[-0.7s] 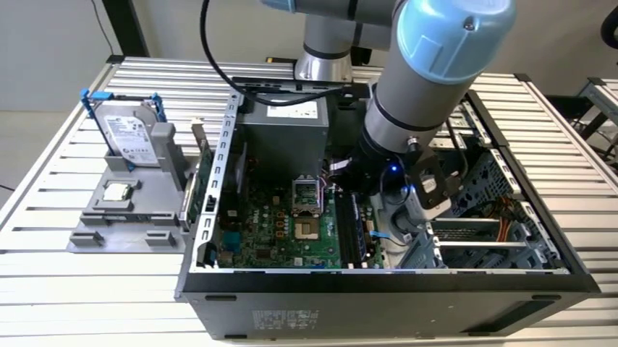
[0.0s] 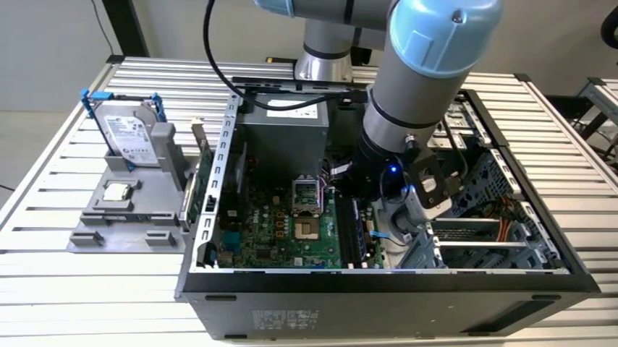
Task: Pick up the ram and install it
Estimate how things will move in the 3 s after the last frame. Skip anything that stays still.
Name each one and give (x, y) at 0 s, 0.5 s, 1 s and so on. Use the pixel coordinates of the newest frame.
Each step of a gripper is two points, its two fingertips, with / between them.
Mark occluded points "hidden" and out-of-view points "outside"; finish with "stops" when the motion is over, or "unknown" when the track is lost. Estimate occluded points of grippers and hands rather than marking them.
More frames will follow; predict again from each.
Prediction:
gripper: (362, 206)/(362, 206) (358, 203)/(358, 203) (356, 202)/(356, 202) (357, 199)/(357, 199) (360, 191)/(360, 191) (362, 182)/(362, 182) (363, 181)/(363, 181)

